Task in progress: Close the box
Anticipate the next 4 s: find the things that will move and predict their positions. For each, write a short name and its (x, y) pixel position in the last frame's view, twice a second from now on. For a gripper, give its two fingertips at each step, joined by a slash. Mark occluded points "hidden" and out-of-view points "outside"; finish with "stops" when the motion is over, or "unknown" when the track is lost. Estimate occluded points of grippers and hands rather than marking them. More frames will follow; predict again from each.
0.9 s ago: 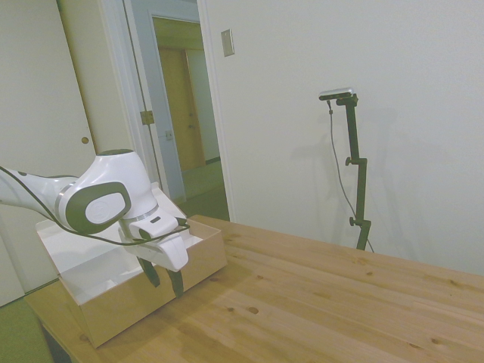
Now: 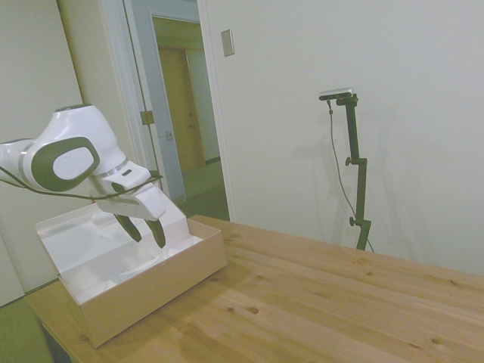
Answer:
cardboard box with hinged lid: (133, 266) (133, 266) (133, 266) (133, 266) (133, 266) (134, 264) (136, 262) (140, 272) (143, 278)
gripper: (161, 241)/(139, 236) (137, 206)/(113, 208) (118, 195)/(92, 202) (90, 183)/(64, 191) (85, 176)/(63, 186) (101, 202)/(81, 213) (123, 183)/(106, 194) (187, 232)/(170, 238) unknown

